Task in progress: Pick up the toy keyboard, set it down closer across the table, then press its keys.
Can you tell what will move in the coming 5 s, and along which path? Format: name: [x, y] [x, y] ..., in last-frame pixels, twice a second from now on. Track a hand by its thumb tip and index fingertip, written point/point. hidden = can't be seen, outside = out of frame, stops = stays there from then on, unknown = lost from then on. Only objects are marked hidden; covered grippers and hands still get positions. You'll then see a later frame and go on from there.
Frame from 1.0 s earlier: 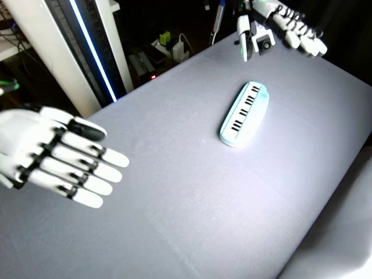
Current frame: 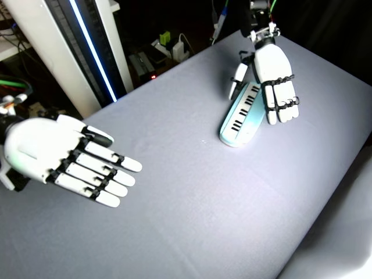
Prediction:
light blue toy keyboard: [245, 115] [245, 116] [246, 116] [246, 117] [223, 136] [199, 156] [184, 173] [179, 178] stops
left robot hand: [112, 142]/[141, 168] [111, 144]/[139, 170] [111, 146]/[139, 172] [110, 147]/[138, 173] [111, 142]/[139, 166] [112, 137]/[140, 159] [113, 132]/[141, 156] [113, 130]/[142, 153] [133, 138]/[166, 160] [151, 146]/[185, 171] [149, 144]/[183, 169]
right robot hand: [231, 99]/[273, 123] [228, 105]/[264, 132] [232, 106]/[265, 132] [230, 106]/[264, 132] [210, 121]/[235, 155] [191, 136]/[206, 178] [176, 152]/[180, 198] [174, 139]/[187, 181] [224, 105]/[254, 126] [242, 89]/[276, 99] [247, 85]/[283, 92]

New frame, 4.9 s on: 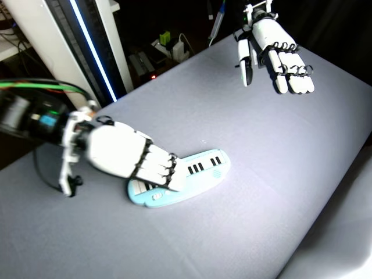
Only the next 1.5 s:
left robot hand: [151, 143]/[185, 168] [141, 148]/[171, 175] [133, 142]/[167, 169] [97, 123]/[112, 145]
right robot hand: [247, 86]/[283, 92] [246, 83]/[284, 90] [244, 81]/[283, 86] [242, 57]/[293, 54]

